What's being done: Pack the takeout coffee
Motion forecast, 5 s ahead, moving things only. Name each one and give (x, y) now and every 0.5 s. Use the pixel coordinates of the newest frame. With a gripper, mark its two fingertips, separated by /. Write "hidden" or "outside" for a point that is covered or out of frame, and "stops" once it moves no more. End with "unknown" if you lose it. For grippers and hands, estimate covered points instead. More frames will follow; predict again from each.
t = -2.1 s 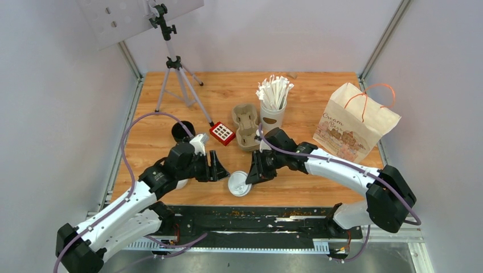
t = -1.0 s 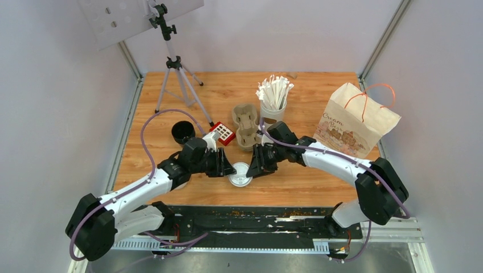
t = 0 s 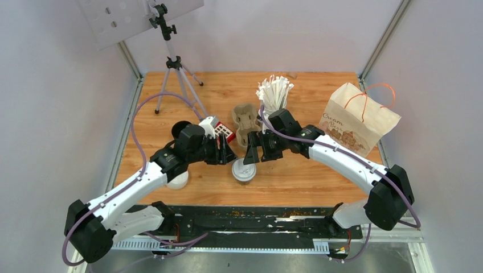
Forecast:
coffee cup with white lid: (244, 172) (245, 172) (246, 173) (247, 173) (248, 173) (277, 177) (309, 181) (320, 182) (324, 183) stops
robot's left gripper: (226, 156)/(236, 156) (183, 150)/(204, 149) (169, 166)/(190, 162) (169, 166)/(190, 161) (169, 166)/(190, 161) (176, 167)/(196, 163) (182, 167)/(201, 164) (182, 167)/(202, 165) (183, 168)/(203, 165) (174, 167)/(196, 162) (156, 174)/(173, 163)
robot's right gripper: (244, 163)/(260, 160) (234, 168)/(253, 156) (235, 172)/(254, 158) (235, 173)/(252, 161) (237, 173)/(253, 161) (270, 172)/(291, 167) (304, 171)/(325, 179) (308, 170)/(331, 181) (315, 159)/(338, 170) (294, 159)/(315, 162) (263, 172)/(282, 167)

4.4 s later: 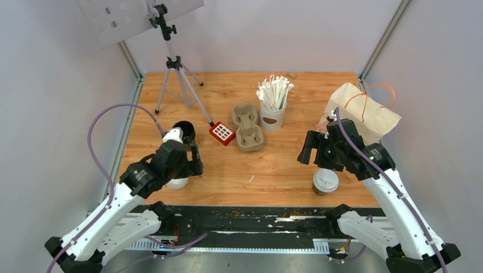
robot's left gripper: (179, 168)/(201, 165) (156, 170)/(173, 160) (153, 173)/(173, 161) (150, 133)/(169, 124) (162, 131)/(175, 128) (169, 132)/(177, 130) (170, 131)/(176, 130) (170, 131)/(175, 130) (169, 131)/(174, 130) (172, 131)/(172, 131) (174, 132)/(174, 132)
robot's right gripper: (299, 159)/(321, 163) (268, 173)/(287, 169) (250, 160)/(268, 155) (242, 164)/(261, 156) (251, 163)/(271, 155) (261, 169)/(281, 162) stops

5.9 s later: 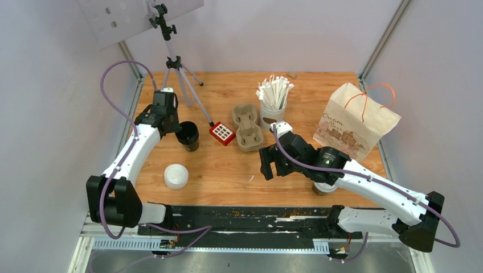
translucent brown cup: (187, 134) (187, 134) (188, 134) (188, 133) (188, 131) (188, 127) (196, 127) (225, 153) (244, 169) stops
robot's left gripper: (169, 128)/(174, 127) (172, 129)/(175, 129) (174, 130)/(175, 130) (175, 130)/(175, 130) (175, 127)/(175, 127) (173, 120)/(173, 120) (179, 119)/(179, 119) (216, 147)/(216, 147) (236, 161)/(236, 161) (234, 159)/(243, 163) (212, 138)/(234, 144)
robot's right gripper: (262, 170)/(282, 162) (262, 170)/(282, 162) (262, 170)/(281, 161) (262, 170)/(281, 161) (261, 170)/(281, 161) (261, 170)/(281, 161) (266, 154)/(287, 146) (280, 144)/(303, 138) (281, 145)/(304, 139) (279, 146)/(302, 140) (276, 148)/(299, 142)

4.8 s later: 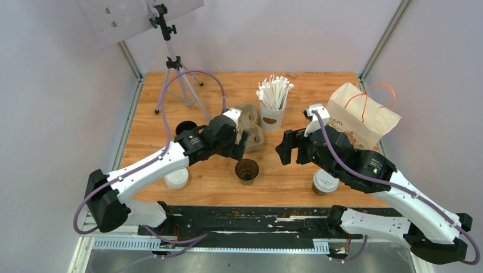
white plastic lid: (176, 175) (176, 175) (176, 175) (176, 175) (177, 174) (177, 173) (177, 172) (181, 166) (199, 164) (214, 167) (221, 171)
robot's left gripper: (222, 144)/(243, 151) (185, 141)/(208, 141) (158, 172)/(174, 163) (163, 180)/(168, 176) (166, 176)/(166, 176) (164, 176)/(164, 176) (165, 175)/(165, 175) (167, 175)/(167, 175) (186, 163)/(186, 163) (200, 162)/(200, 162) (208, 168)/(208, 168)
robot's right gripper: (277, 148)/(300, 142) (271, 151)/(293, 145) (266, 149)/(288, 143) (259, 151)/(281, 144) (258, 153)/(279, 146) (258, 154)/(279, 147) (243, 158)/(263, 150) (206, 159)/(222, 153) (220, 167)/(227, 144) (233, 180)/(229, 158) (229, 188)/(225, 178)

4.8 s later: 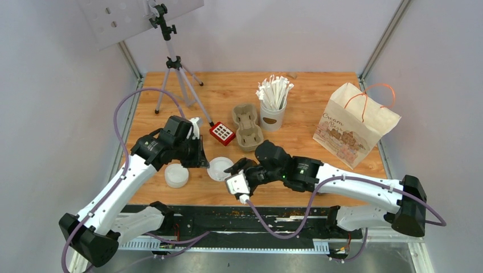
white plastic lid: (220, 169) (221, 173) (222, 173) (221, 173) (227, 158) (233, 151) (237, 148) stops
robot's left gripper: (208, 165)/(208, 165) (209, 169)/(209, 169) (210, 169)/(210, 169) (197, 146)/(217, 147) (187, 135)/(206, 142) (207, 140)/(220, 154) (219, 139)/(229, 157) (231, 142)/(242, 161) stops
robot's right gripper: (229, 186)/(224, 172) (227, 189)/(224, 181) (225, 188)/(225, 187) (221, 187)/(221, 186) (224, 163)/(225, 163) (236, 152)/(236, 152) (238, 146)/(238, 146) stops

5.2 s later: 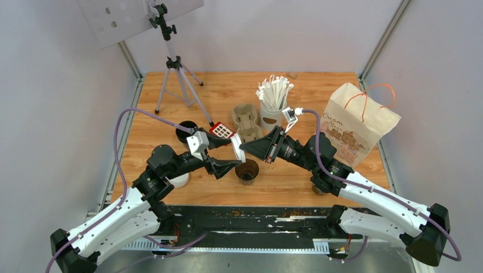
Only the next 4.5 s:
white plastic lid: (239, 148) (242, 152) (246, 155) (245, 167) stops
robot's left gripper: (232, 141)/(241, 160) (231, 141)/(240, 157) (231, 147)/(244, 160) (235, 161)/(249, 173) (238, 162)/(252, 174) (238, 163)/(250, 176) (238, 161)/(252, 177) (230, 144)/(248, 156) (220, 152)/(235, 158) (227, 160)/(235, 163)
robot's right gripper: (240, 145)/(240, 145) (242, 146)/(246, 145) (266, 143)/(281, 141) (285, 143)/(303, 142) (288, 142)/(307, 141) (289, 142)/(308, 141) (289, 142)/(308, 141) (285, 148)/(303, 145) (262, 159)/(279, 155) (257, 160)/(265, 158)

